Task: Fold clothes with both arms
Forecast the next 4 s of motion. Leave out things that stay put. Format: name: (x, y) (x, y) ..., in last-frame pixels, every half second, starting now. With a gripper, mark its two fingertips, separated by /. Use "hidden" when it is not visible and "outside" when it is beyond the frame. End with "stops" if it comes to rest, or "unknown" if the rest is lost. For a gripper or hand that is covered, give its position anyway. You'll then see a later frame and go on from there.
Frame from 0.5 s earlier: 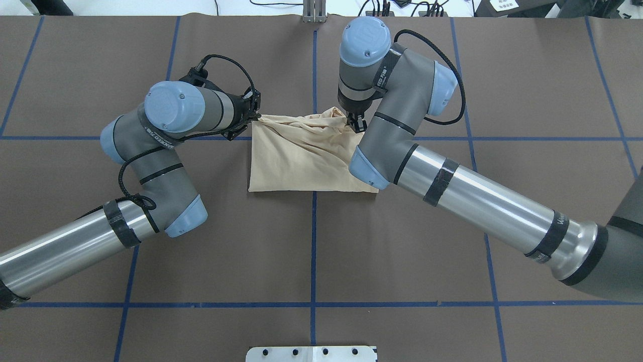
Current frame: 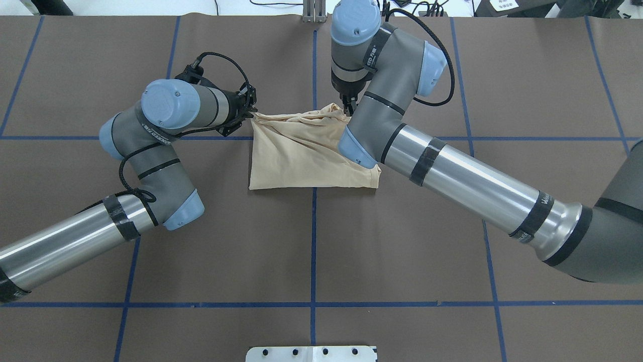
robot's left gripper: (251, 113)/(253, 110) (236, 95)/(245, 82) (214, 91)/(228, 80) (116, 109)/(145, 104) outside outside outside outside outside
robot's right gripper: (345, 99)/(349, 111) (349, 62)/(359, 94) (389, 51)/(409, 80) (487, 55)/(519, 74) (616, 77)/outside outside outside outside outside

